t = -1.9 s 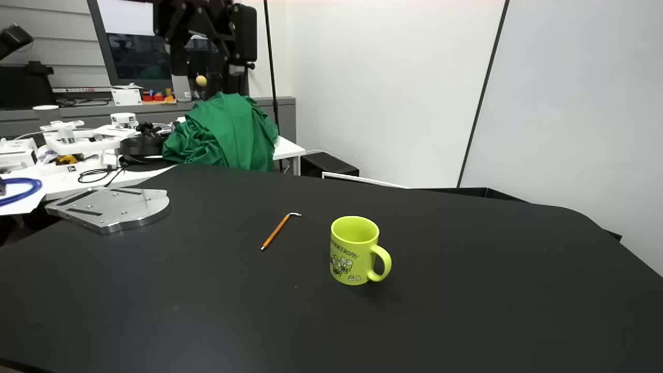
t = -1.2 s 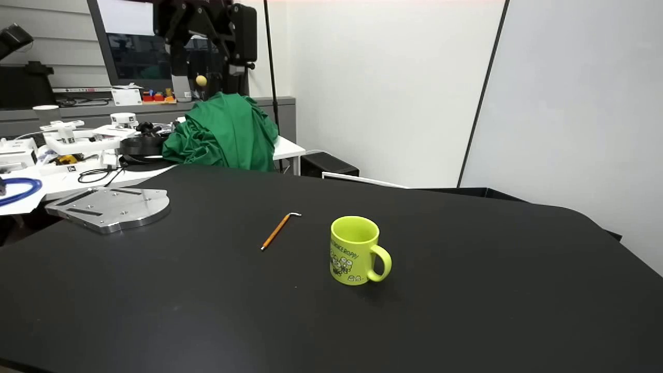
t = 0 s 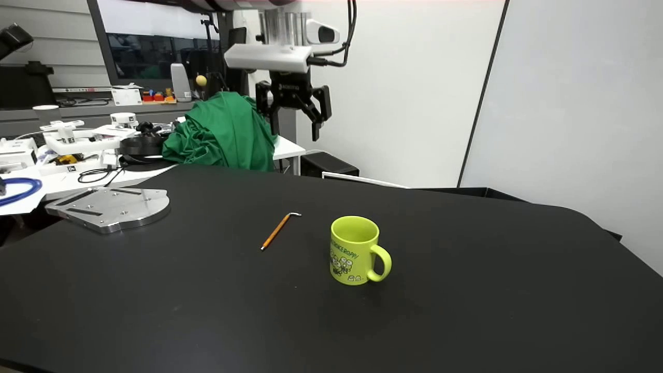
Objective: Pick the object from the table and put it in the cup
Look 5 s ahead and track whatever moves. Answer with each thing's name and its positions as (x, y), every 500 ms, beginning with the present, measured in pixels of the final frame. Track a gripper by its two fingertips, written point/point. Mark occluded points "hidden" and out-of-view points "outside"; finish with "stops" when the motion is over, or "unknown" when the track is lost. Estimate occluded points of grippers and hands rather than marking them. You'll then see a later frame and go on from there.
gripper: (314, 138)/(277, 133) (294, 168)/(261, 163) (287, 191)/(261, 183) (288, 201)/(262, 193) (299, 207)/(270, 199) (303, 205)/(272, 197) (297, 203)/(267, 193) (297, 203)/(267, 193) (297, 203)/(267, 193) (296, 213)/(267, 203) (294, 223)/(268, 214)

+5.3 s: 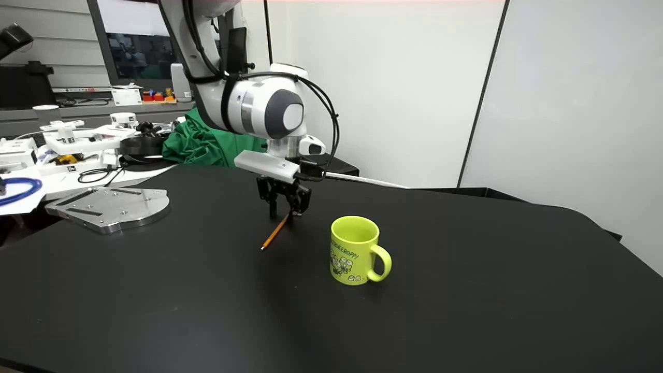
orange hex key: (278, 230) (267, 227) (269, 227) (270, 227) (270, 227) (270, 227) (270, 227) (271, 224) (275, 210) (280, 195) (286, 178)
gripper: (290, 221)/(274, 215) (283, 216)/(280, 215) (287, 212)/(283, 210) (302, 191)/(298, 190) (307, 198)/(289, 191) (296, 207)/(266, 195) (288, 221)/(259, 210) (283, 227)/(269, 221) (281, 222)/(278, 221) (288, 211)/(285, 209) (295, 172)/(293, 170)

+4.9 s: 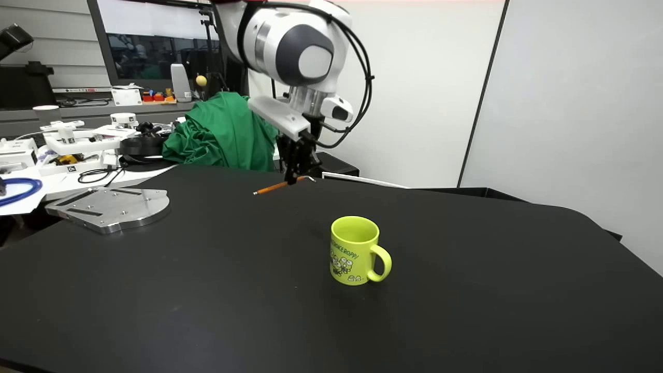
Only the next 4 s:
orange hex key: (283, 184) (296, 162) (309, 166) (321, 185) (330, 198) (338, 210) (344, 229) (346, 241) (346, 241)
gripper: (292, 182)/(290, 181) (307, 158)/(305, 156) (319, 167)/(318, 164) (332, 193)/(331, 189) (337, 208)/(337, 204) (345, 220)/(345, 216) (353, 233)/(353, 228) (354, 236)/(355, 210) (346, 199)/(345, 164)

